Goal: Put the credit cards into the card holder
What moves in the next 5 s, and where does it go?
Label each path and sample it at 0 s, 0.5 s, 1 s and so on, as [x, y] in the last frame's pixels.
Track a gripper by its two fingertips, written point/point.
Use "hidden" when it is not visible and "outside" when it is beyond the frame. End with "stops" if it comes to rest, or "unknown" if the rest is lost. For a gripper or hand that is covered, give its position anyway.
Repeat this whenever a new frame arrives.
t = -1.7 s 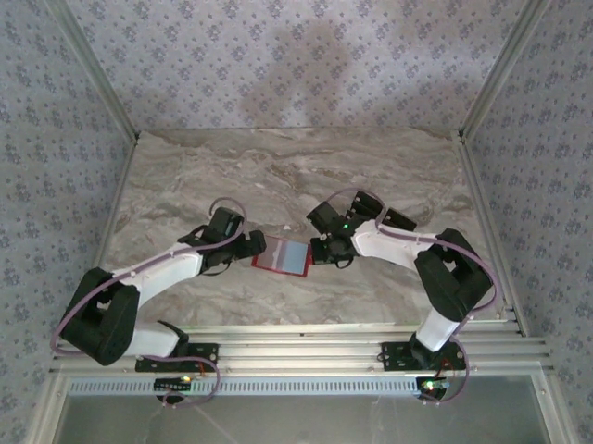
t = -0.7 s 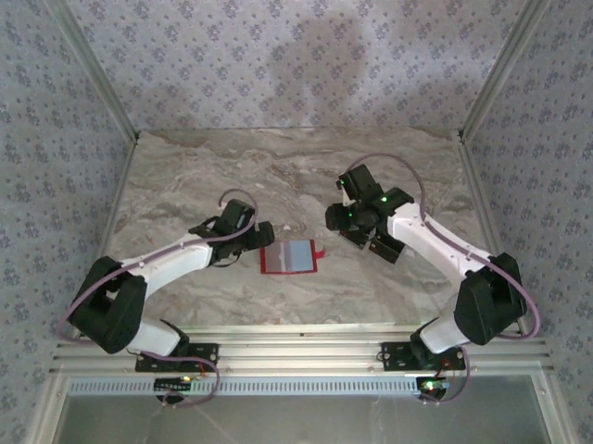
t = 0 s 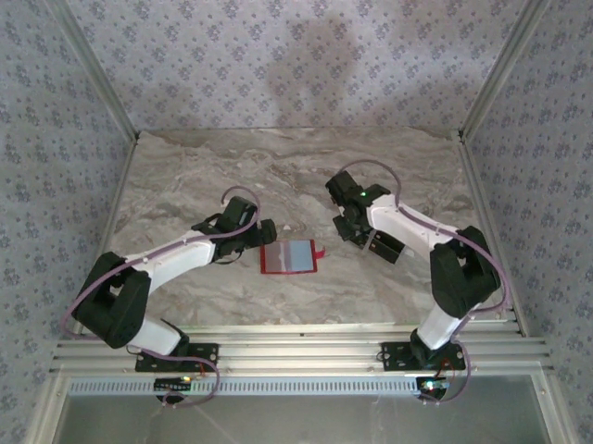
black credit card: [356, 237] [356, 237] [356, 237] [354, 236] [350, 232] [338, 231] [317, 235] [305, 241] [295, 246] [291, 250] [291, 252]
robot's left gripper: [239, 238]/[269, 231] [239, 238]/[269, 231] [238, 234]/[268, 227] [238, 234]/[268, 227] [239, 234]/[269, 227] [238, 235]/[268, 229] [243, 249]/[274, 251] [236, 252]/[268, 256] [233, 256]/[264, 260] stops
robot's right gripper: [348, 231]/[361, 225] [348, 232]/[359, 225] [349, 234]/[357, 229] [352, 232]/[354, 231] [351, 231]/[351, 231] [346, 222]/[346, 222] [322, 234]/[323, 234] [308, 242]/[309, 242] [299, 246]/[299, 246] [296, 249]/[296, 249] [296, 252]/[296, 252]

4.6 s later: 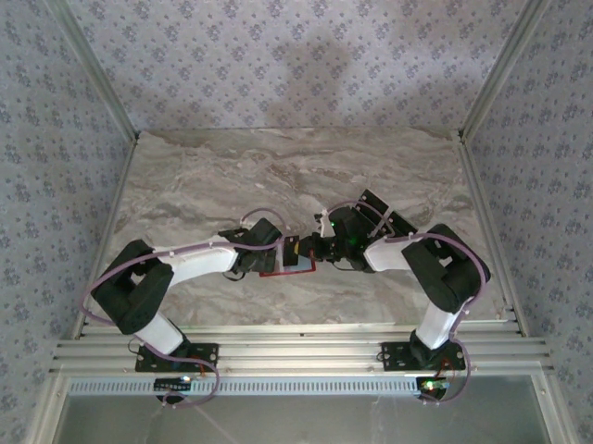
black credit card: [291, 251] [291, 252] [290, 254] [290, 255] [291, 255] [290, 256] [289, 256] [288, 256] [287, 256] [280, 256] [277, 257]
robot's left gripper: [232, 256]/[264, 260] [232, 255]/[264, 259] [231, 256]/[263, 258] [231, 258]/[263, 258] [232, 259]/[263, 259] [232, 260]/[263, 258] [233, 260]/[263, 259] [233, 260]/[263, 259] [233, 260]/[263, 258] [227, 260]/[258, 259] [210, 262]/[242, 259]
robot's right gripper: [296, 250]/[296, 250] [296, 252]/[296, 252] [295, 253]/[295, 254] [295, 254]/[296, 254] [297, 255]/[297, 255] [296, 254]/[296, 254] [293, 254]/[294, 254] [292, 254]/[292, 254] [287, 250]/[294, 253] [294, 242]/[306, 243] [290, 250]/[296, 249]

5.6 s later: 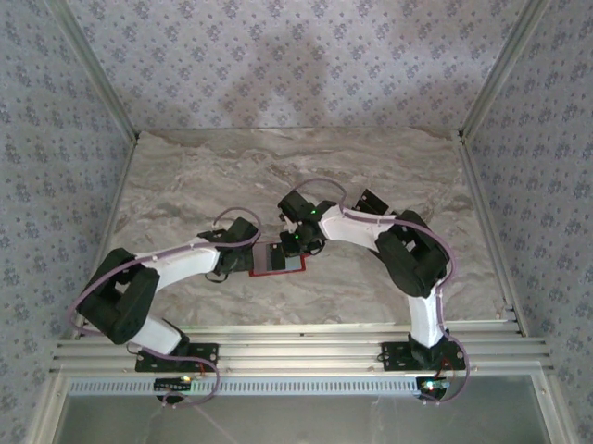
red card holder: [277, 258] [276, 258] [276, 259] [276, 260] [276, 262] [288, 256] [289, 256] [288, 255] stops
black credit card: [277, 257] [274, 256] [271, 257] [268, 259] [265, 261] [275, 256] [276, 255] [275, 254] [273, 254] stops
robot's left gripper: [209, 263]/[241, 260] [210, 262]/[242, 259] [211, 261]/[243, 259] [211, 261]/[243, 259] [211, 261]/[243, 259] [214, 258]/[246, 256] stops
robot's right gripper: [289, 253]/[291, 252] [282, 252]/[285, 252] [278, 255]/[280, 255] [272, 257]/[274, 256] [284, 262]/[288, 260] [296, 255]/[301, 254] [287, 253]/[292, 252] [286, 256]/[290, 255] [279, 254]/[283, 253] [280, 252]/[290, 250] [290, 244]/[304, 241]

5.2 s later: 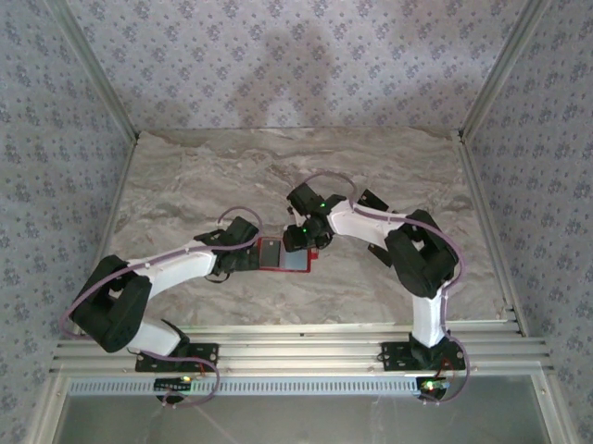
robot's left gripper: [217, 260]/[249, 258] [218, 259]/[250, 258] [237, 258]/[268, 258] [253, 258]/[283, 261] [253, 258]/[283, 261] [252, 257]/[282, 261] [252, 257]/[282, 261] [252, 257]/[282, 260] [248, 249]/[279, 252] [247, 257]/[278, 261] [245, 258]/[275, 260]
robot's right gripper: [290, 247]/[304, 245] [285, 247]/[299, 245] [279, 246]/[292, 245] [278, 246]/[292, 246] [279, 245]/[292, 245] [285, 242]/[298, 243] [284, 244]/[298, 245] [279, 245]/[292, 246] [269, 245]/[282, 246] [268, 246]/[281, 247] [277, 239]/[290, 240]

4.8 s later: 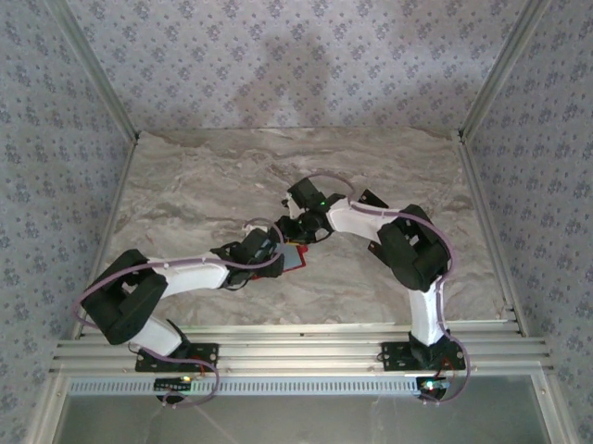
robot's left gripper: [246, 257]/[276, 260] [245, 257]/[275, 260] [246, 257]/[275, 260] [244, 258]/[274, 260] [228, 250]/[260, 248] [213, 255]/[245, 248] [210, 258]/[241, 249] [212, 262]/[243, 254] [214, 264]/[245, 258] [218, 263]/[249, 257] [226, 252]/[257, 247]
robot's right gripper: [273, 241]/[286, 242] [279, 243]/[292, 245] [275, 246]/[288, 247] [272, 248]/[285, 249] [267, 249]/[281, 250] [250, 254]/[264, 254] [247, 258]/[260, 257] [259, 249]/[272, 249] [274, 255]/[288, 254] [286, 256]/[301, 256] [294, 234]/[309, 232]

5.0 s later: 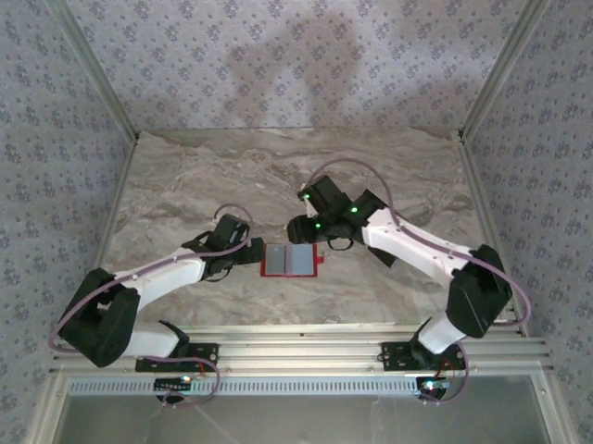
black credit card: [382, 253] [382, 253] [382, 253] [382, 253] [380, 252] [379, 253] [374, 251] [367, 247] [361, 243] [333, 242] [306, 244]
robot's left gripper: [226, 252]/[257, 247] [231, 240]/[262, 237] [227, 235]/[258, 233] [227, 234]/[258, 233] [227, 234]/[258, 233] [227, 236]/[258, 234] [228, 237]/[259, 236] [228, 235]/[259, 234] [228, 234]/[259, 233] [236, 236]/[267, 236] [241, 248]/[271, 252]
robot's right gripper: [293, 234]/[308, 232] [358, 233]/[375, 229] [370, 243]/[385, 238] [375, 254]/[388, 247] [376, 258]/[387, 252] [376, 256]/[384, 252] [377, 255]/[384, 252] [379, 255]/[380, 254] [370, 243]/[371, 243] [342, 232]/[342, 232] [306, 243]/[307, 243]

